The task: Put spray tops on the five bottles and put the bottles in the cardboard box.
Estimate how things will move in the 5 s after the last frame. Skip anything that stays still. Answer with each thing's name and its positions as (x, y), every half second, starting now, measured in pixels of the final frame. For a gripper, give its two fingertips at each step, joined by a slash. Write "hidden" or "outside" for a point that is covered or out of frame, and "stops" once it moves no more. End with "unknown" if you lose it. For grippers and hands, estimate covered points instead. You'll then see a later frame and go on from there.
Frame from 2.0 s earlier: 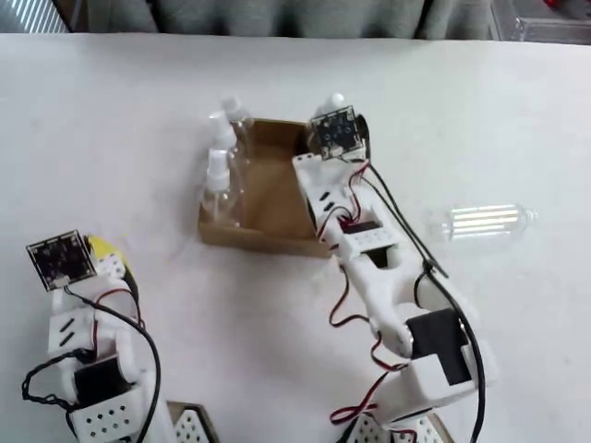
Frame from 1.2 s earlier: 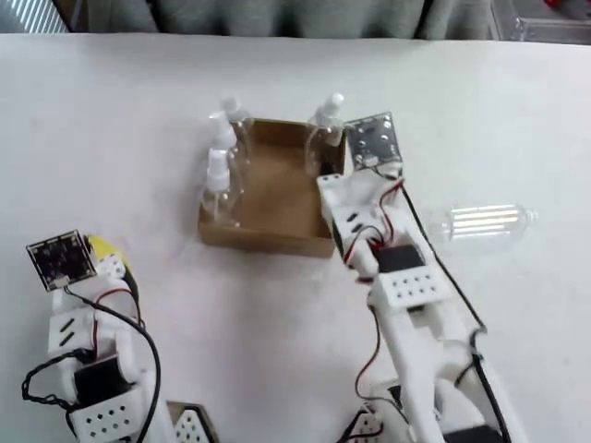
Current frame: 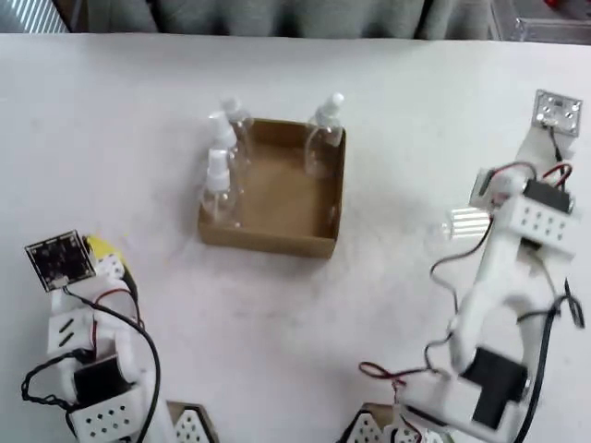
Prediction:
right gripper: (482, 189)/(536, 205) (497, 175)/(539, 201) (496, 185)/(526, 223) (487, 196)/(511, 241) (478, 199)/(516, 235) (471, 237)/(528, 238) (480, 269)/(536, 270) (482, 272)/(534, 279) (489, 268)/(532, 287) (490, 269)/(531, 287) (484, 272)/(524, 282)

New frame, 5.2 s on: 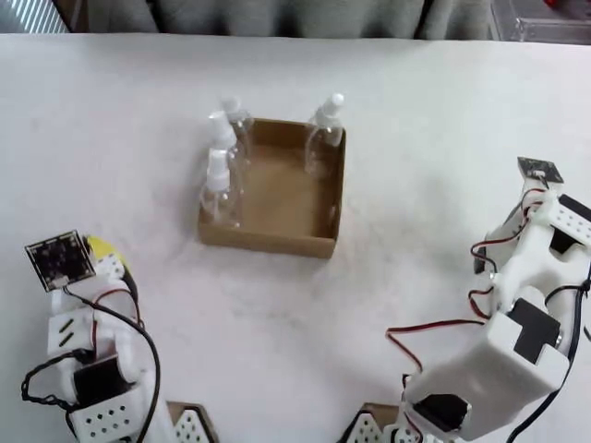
clear plastic bottle: hidden hidden hidden hidden hidden hidden hidden hidden hidden (490, 258) (484, 233)
brown cardboard box: (274, 187) (274, 187) (274, 187) (274, 187) (275, 187) (280, 188) (286, 188) (289, 189) stops
clear spray bottle: (221, 191) (221, 191) (221, 191) (221, 191) (221, 191) (228, 193) (234, 194) (238, 194) stops
clear spray bottle: (226, 153) (226, 153) (226, 153) (226, 153) (227, 153) (233, 154) (238, 155) (242, 156) stops
clear spray bottle: (237, 131) (237, 131) (237, 131) (237, 131) (238, 131) (243, 132) (248, 133) (251, 134) stops
clear spray bottle: (325, 137) (325, 137) (325, 137) (325, 137) (325, 137) (331, 137) (335, 137) (338, 138) stops
left gripper: (81, 237)/(89, 235) (96, 208)/(114, 206) (110, 179)/(139, 177) (139, 176)/(170, 174) (168, 180)/(198, 178) (178, 181)/(207, 181) (186, 183)/(215, 184) (191, 186)/(217, 187) (200, 187)/(214, 188) (175, 182)/(188, 183) (137, 163)/(153, 163)
right gripper: (479, 273)/(521, 279) (482, 277)/(522, 283) (485, 282)/(524, 288) (486, 282)/(525, 288) (487, 281)/(525, 288) (487, 281)/(526, 287) (488, 281)/(526, 287) (488, 281)/(526, 287) (486, 279)/(525, 285) (466, 256)/(511, 261) (458, 220)/(512, 225)

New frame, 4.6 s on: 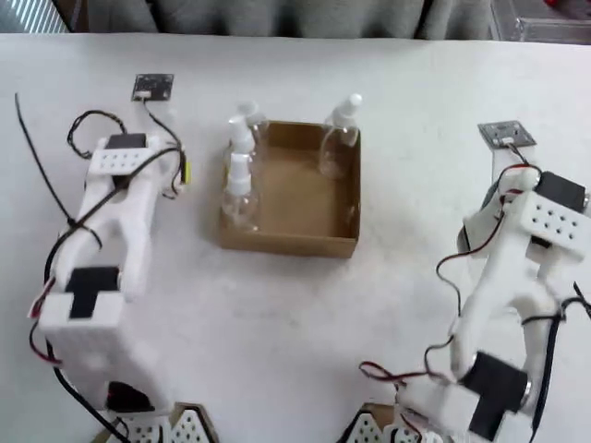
clear plastic bottle: (490, 258) (483, 226) (428, 173) (335, 233) (267, 269) (252, 274) (247, 272) stops
white spray top with tube: hidden hidden (107, 118) (44, 118) (123, 24) (161, 51) (165, 88) (180, 105) (209, 144) (246, 204) (241, 222)
left gripper: (170, 181)/(183, 182) (129, 159)/(146, 159) (98, 118)/(130, 115) (0, 78)/(15, 70) (73, 13)/(116, 12) (121, 38)/(178, 39) (129, 73)/(188, 77) (149, 89)/(204, 94) (183, 128)/(230, 136) (224, 192)/(264, 205) (223, 216)/(261, 235)
right gripper: (463, 251)/(509, 257) (457, 212)/(513, 217) (404, 147)/(463, 152) (310, 222)/(380, 197) (238, 282)/(283, 236) (221, 292)/(261, 241) (217, 289)/(257, 239) stops

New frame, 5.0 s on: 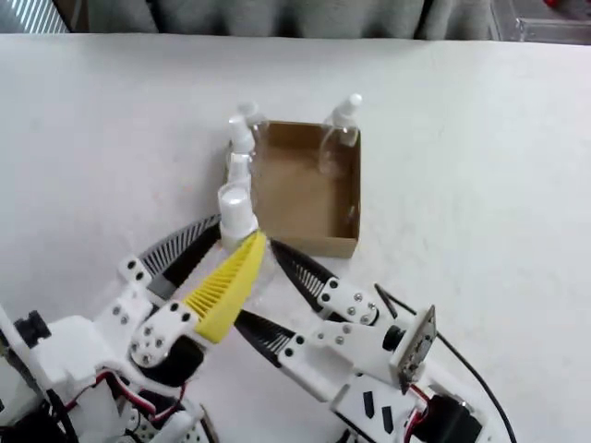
clear plastic bottle: (247, 271) (262, 260) (276, 240) (271, 200) (251, 187) (249, 188) (286, 166) (342, 166) (342, 168) (340, 170) (338, 173)
white spray top with tube: (240, 222) (259, 213) (277, 193) (279, 139) (259, 110) (289, 148) (338, 134) (375, 128) (363, 130) (351, 131) (347, 135)
left gripper: (224, 215)/(261, 232) (204, 237)/(254, 278) (184, 267)/(239, 321) (207, 277)/(234, 302) (261, 252)/(266, 257) (282, 226)/(288, 230) (262, 234)/(267, 238) (166, 228)/(171, 231) (135, 221)/(141, 223) (125, 224)/(131, 225) (124, 227)/(130, 227)
right gripper: (216, 289)/(257, 237) (232, 268)/(279, 223) (245, 239)/(299, 201) (238, 188)/(302, 156) (218, 169)/(284, 138) (229, 182)/(297, 160) (274, 155)/(346, 147) (325, 146)/(386, 146) (321, 148)/(376, 144) (317, 152)/(368, 147) (316, 157)/(365, 152)

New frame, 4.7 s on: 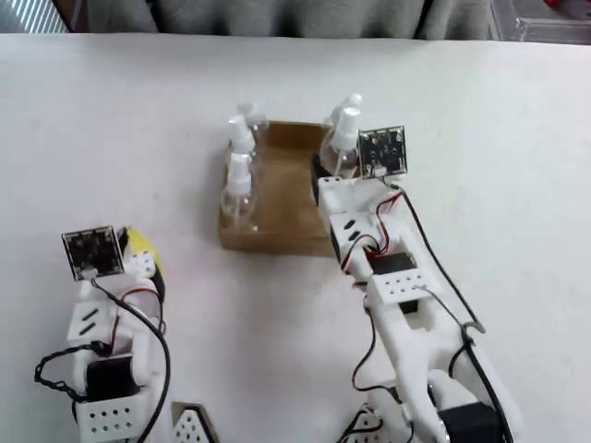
clear plastic bottle: (338, 171) (338, 175) (339, 179) (336, 182) (332, 183) (331, 183) (334, 184) stops
white spray top with tube: (346, 132) (348, 137) (350, 142) (346, 148) (338, 149) stops
right gripper: (315, 154)/(365, 150) (317, 159)/(365, 155) (320, 164)/(366, 160) (316, 166)/(362, 161) (312, 170)/(357, 163) (311, 171)/(356, 163) (313, 174)/(360, 164) (311, 176)/(366, 163) (307, 177)/(372, 162) (309, 176)/(383, 161) (323, 184)/(397, 170)

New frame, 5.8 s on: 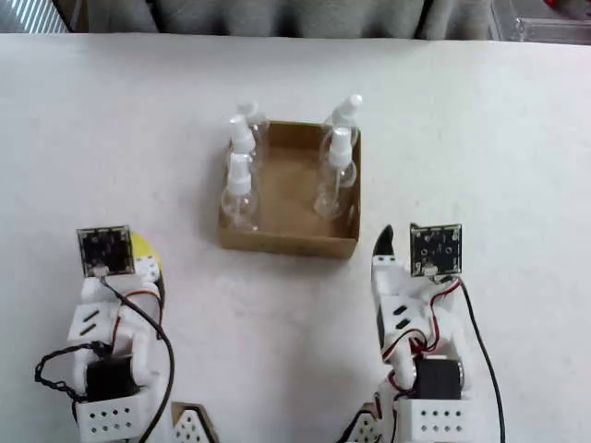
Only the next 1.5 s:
left gripper: (125, 231)/(131, 231) (134, 260)/(141, 260) (138, 300)/(145, 300) (138, 304)/(145, 304)
right gripper: (390, 224)/(450, 227) (382, 260)/(439, 259) (378, 294)/(431, 292) (377, 306)/(428, 303)

